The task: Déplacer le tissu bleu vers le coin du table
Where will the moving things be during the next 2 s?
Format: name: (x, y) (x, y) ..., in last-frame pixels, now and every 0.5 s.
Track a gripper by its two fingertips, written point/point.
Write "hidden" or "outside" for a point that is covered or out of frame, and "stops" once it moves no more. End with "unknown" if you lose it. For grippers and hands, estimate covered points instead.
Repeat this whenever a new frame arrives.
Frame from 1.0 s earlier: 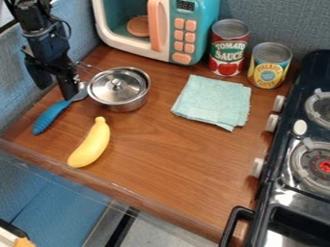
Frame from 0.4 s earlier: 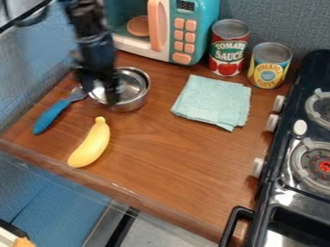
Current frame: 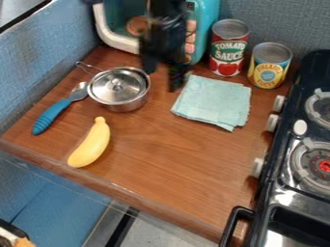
light blue folded cloth: (213, 102) (213, 102) (211, 106) (203, 116) (190, 141)
black robot gripper: (148, 73)/(173, 91) (187, 77)/(211, 94) (191, 90)/(215, 106) (185, 103)/(207, 120) (171, 125)/(193, 145)

